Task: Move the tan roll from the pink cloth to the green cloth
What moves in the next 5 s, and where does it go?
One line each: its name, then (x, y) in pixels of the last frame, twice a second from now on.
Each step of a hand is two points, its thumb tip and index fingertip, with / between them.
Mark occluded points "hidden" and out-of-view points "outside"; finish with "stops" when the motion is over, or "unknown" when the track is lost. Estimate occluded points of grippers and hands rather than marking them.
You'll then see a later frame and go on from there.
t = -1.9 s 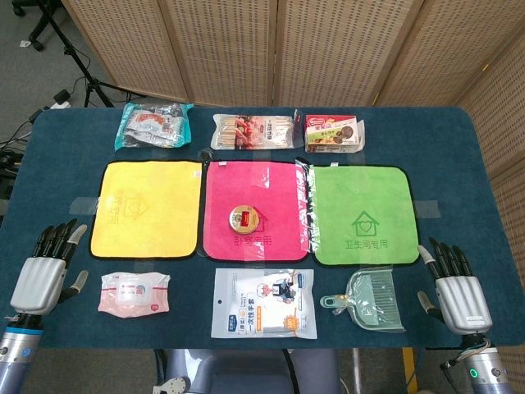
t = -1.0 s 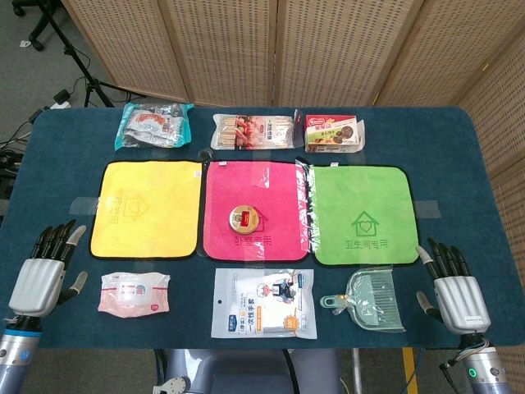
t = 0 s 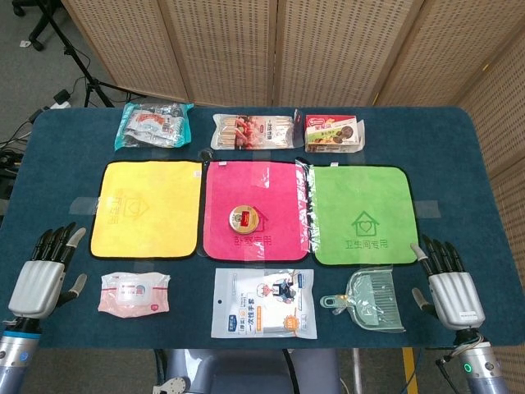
left robot hand: (84, 276)/(84, 230) (85, 273)/(86, 227) (86, 270)/(86, 225) (88, 269)/(88, 225) (88, 269)/(88, 225) (89, 269)/(90, 226) (92, 270)/(93, 227) (94, 271)/(95, 227) stops
right robot hand: (414, 290)/(413, 245) (381, 254)/(365, 211) (326, 217)/(310, 182) (296, 219)/(281, 191) (275, 225)/(259, 197) (253, 230)/(237, 202) (234, 228)/(215, 202) (220, 227)/(200, 203) (214, 229)/(193, 206) (215, 231)/(194, 209) (222, 232)/(202, 211)

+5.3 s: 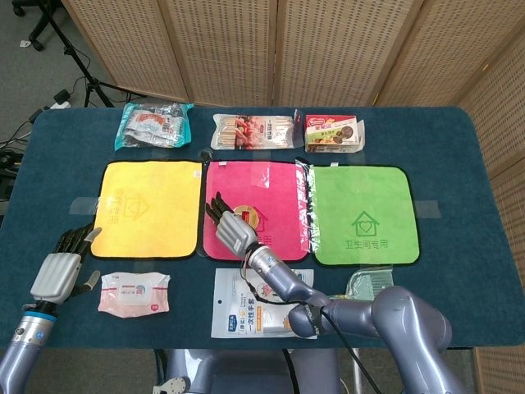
tan tape roll: (244, 219) (250, 220) (254, 221) (257, 222) (257, 220) (259, 216) (264, 212) (273, 210) (283, 208) (295, 206) (311, 206)
right robot hand: (227, 232)/(208, 211) (236, 232)/(217, 210) (241, 233)/(223, 210) (241, 234)/(223, 212) (239, 234)/(220, 212) (243, 230)/(226, 207) (250, 225)/(234, 203) (259, 222)/(243, 200) (269, 220)/(254, 196) (281, 217)/(268, 193) (295, 215)/(284, 191)

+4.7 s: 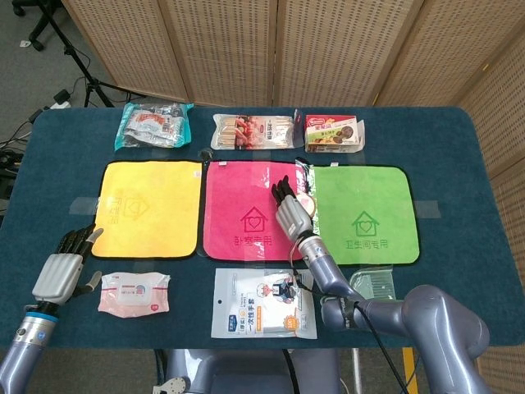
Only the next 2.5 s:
tan tape roll: (301, 206) (317, 206) (334, 205) (346, 206) stops
left robot hand: (99, 273)/(102, 230) (99, 273)/(102, 229) (99, 273)/(102, 229) (97, 271)/(98, 228) (84, 263)/(81, 219) (86, 263)/(84, 219)
right robot hand: (285, 216)/(273, 192) (301, 214)/(291, 190) (318, 211)/(309, 186) (332, 207)/(325, 181) (322, 200)/(313, 176) (345, 224)/(331, 187)

